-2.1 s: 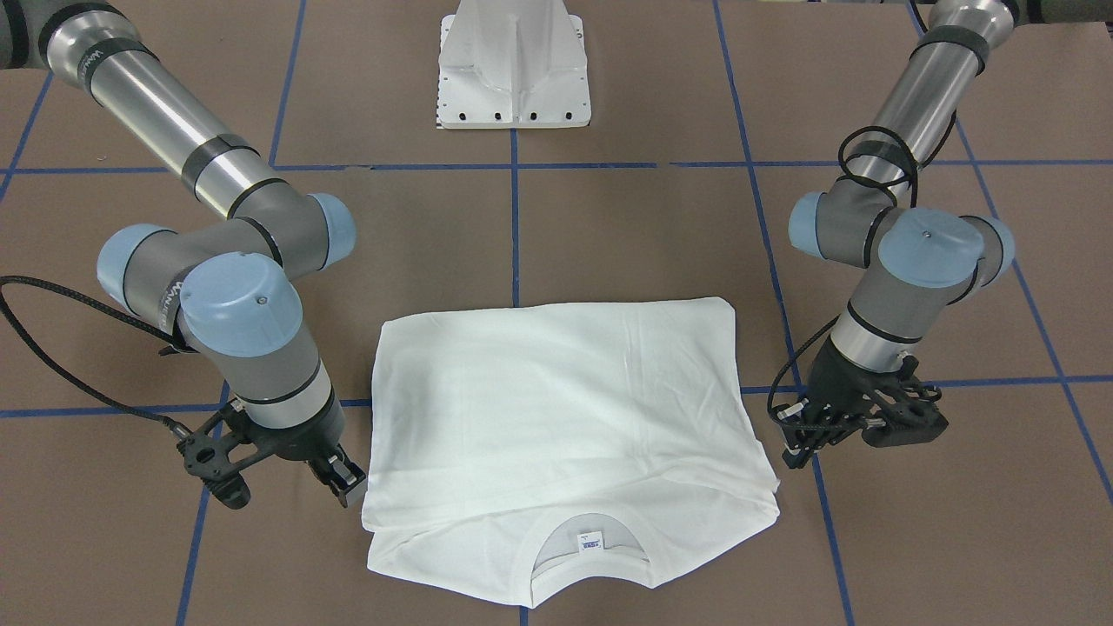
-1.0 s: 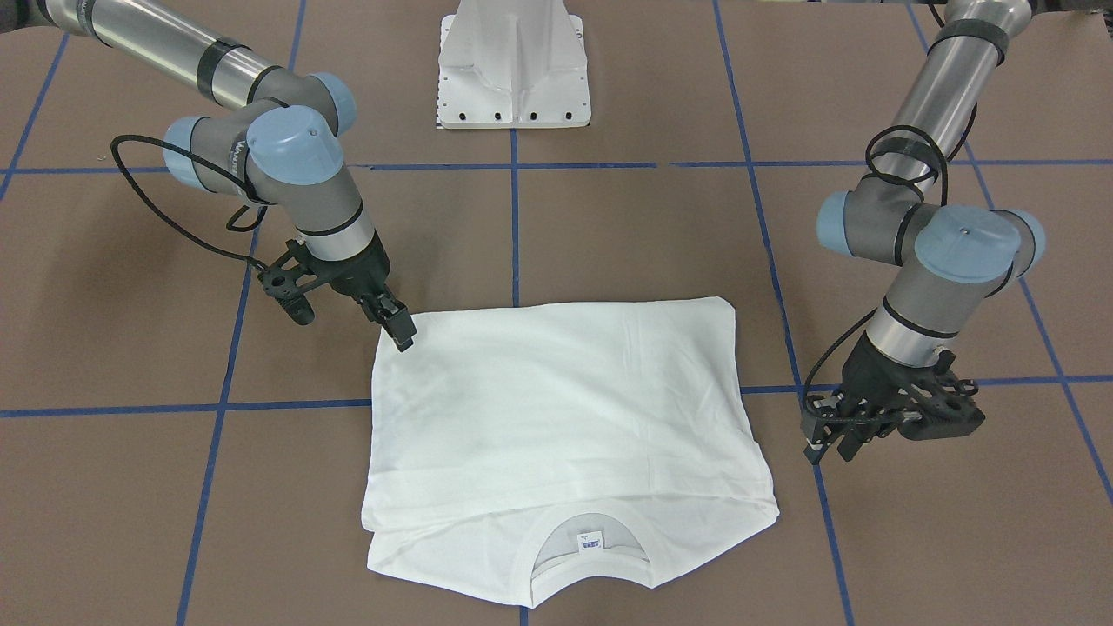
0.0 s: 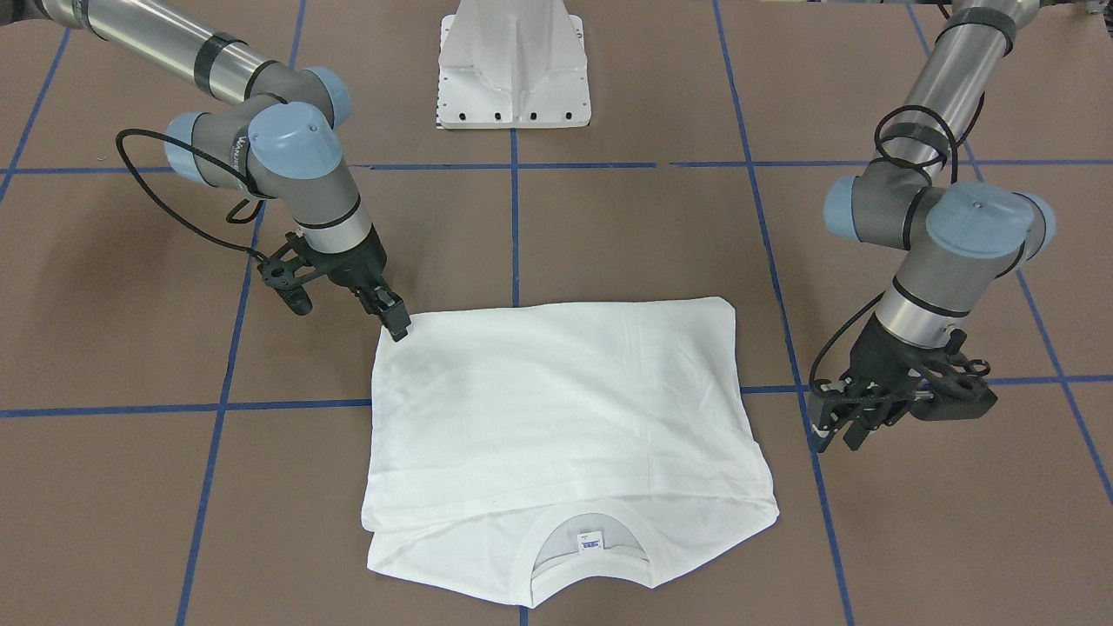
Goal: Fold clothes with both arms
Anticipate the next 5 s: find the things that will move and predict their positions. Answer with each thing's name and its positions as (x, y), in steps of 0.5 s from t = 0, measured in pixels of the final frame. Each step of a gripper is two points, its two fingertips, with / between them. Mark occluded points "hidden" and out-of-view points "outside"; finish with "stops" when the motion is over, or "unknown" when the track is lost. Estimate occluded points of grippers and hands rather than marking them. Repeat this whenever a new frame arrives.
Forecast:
white T-shirt: (565, 438) (552, 426) (538, 414) (512, 372) (473, 303) (437, 238) (437, 238) (437, 238) (454, 257) (485, 290) (515, 323)
robot's left gripper: (848, 447)/(816, 449) (855, 442)/(823, 444) (856, 440)/(825, 442) (823, 411)/(792, 408) (735, 304)/(709, 300) (647, 233)/(615, 231) (630, 223)/(598, 224) (625, 226)/(596, 228) (617, 229)/(606, 230) (640, 264)/(640, 264) (684, 383)/(683, 383)
robot's right gripper: (400, 337)/(375, 312) (396, 330)/(390, 323) (389, 316)/(389, 316) (373, 183)/(372, 183) (380, 62)/(379, 61) (381, 83)/(352, 55) (362, 182)/(333, 142) (362, 221)/(333, 180) stops

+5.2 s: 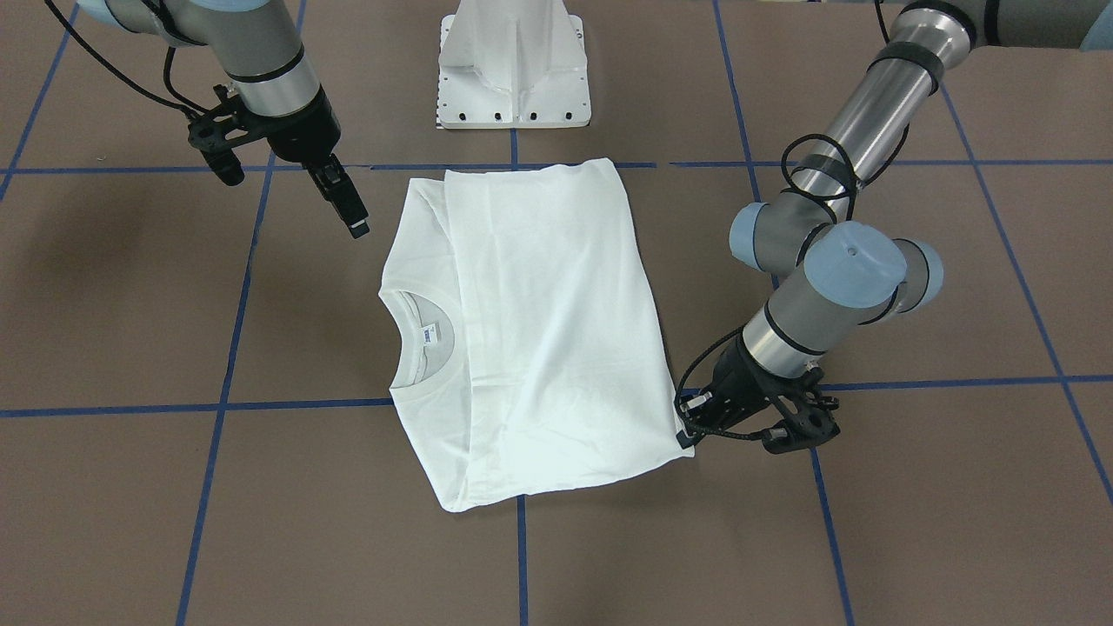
robot's left gripper: (682, 441)/(682, 441) (702, 472)/(680, 476) (744, 442)/(719, 446) (756, 430)/(732, 434) (760, 425)/(736, 428) (760, 425)/(736, 428) (759, 422)/(734, 424) (757, 413)/(733, 415) (720, 361)/(697, 364) (662, 240)/(641, 243) (624, 183)/(602, 189)
robot's right gripper: (362, 233)/(333, 193) (398, 234)/(366, 199) (451, 206)/(421, 176) (472, 196)/(442, 166) (475, 201)/(445, 171) (474, 202)/(446, 173) (467, 199)/(454, 185) (463, 190)/(463, 190) (459, 184)/(459, 184) (452, 178)/(452, 178) (453, 175)/(453, 175)

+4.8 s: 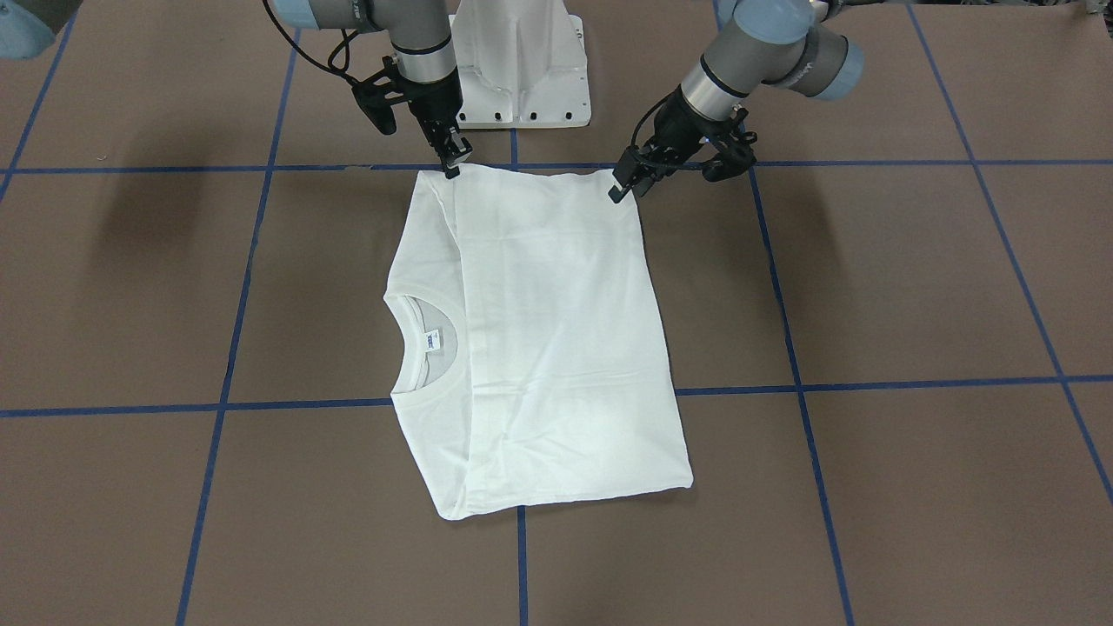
white T-shirt: (536, 344) (535, 342) (534, 341) (534, 340) (534, 339) (522, 311) (509, 280) (504, 294) (506, 326) (509, 344) (508, 349)
robot's left gripper: (635, 197)/(613, 202) (621, 174)/(598, 181) (622, 171)/(601, 178) (620, 176)/(612, 178) (617, 175)/(616, 175) (598, 145)/(598, 145) (590, 96)/(590, 96) (594, 158)/(594, 158) (605, 259)/(605, 259) (615, 321)/(614, 321) (642, 365)/(633, 368)
robot's right gripper: (452, 176)/(452, 176) (453, 174)/(453, 174) (455, 171)/(455, 171) (456, 170)/(455, 170) (456, 169)/(455, 169) (446, 138)/(445, 138) (422, 110)/(422, 110) (408, 178)/(408, 177) (416, 281)/(416, 281) (447, 369)/(447, 369) (449, 401)/(448, 400)

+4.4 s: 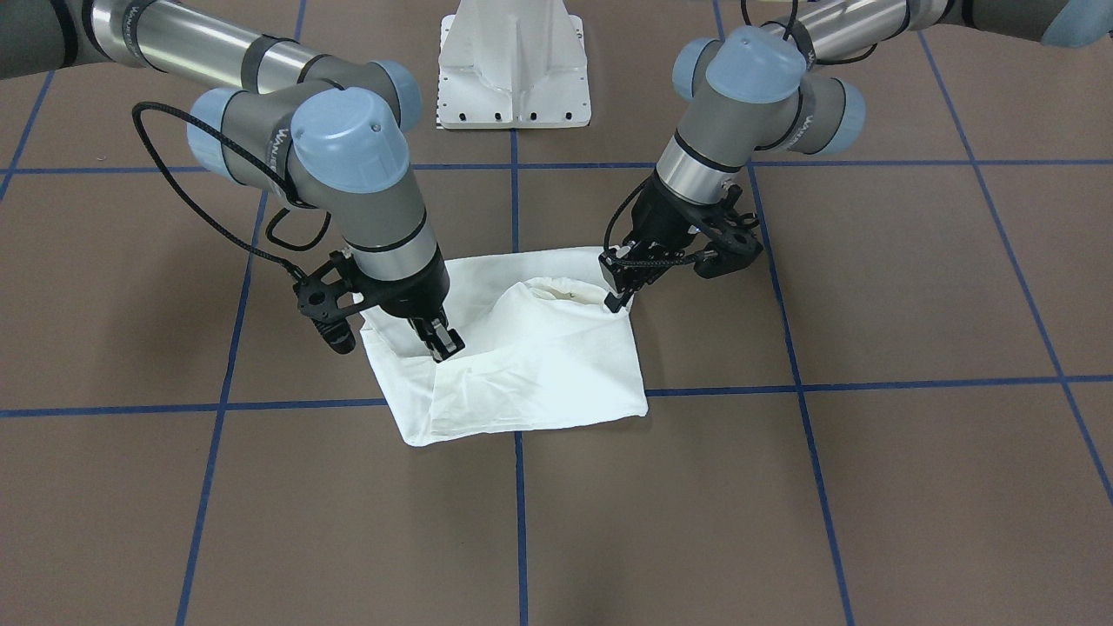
robot's left gripper: (612, 310)/(611, 310) (629, 354)/(628, 354) (710, 418)/(681, 428) (753, 433)/(722, 441) (899, 388)/(862, 382) outside/(1095, 337) outside outside outside stops
robot's right gripper: (442, 355)/(442, 355) (450, 396)/(450, 395) (416, 454)/(390, 427) (316, 489)/(265, 446) (80, 461)/(18, 435) outside outside outside outside stops

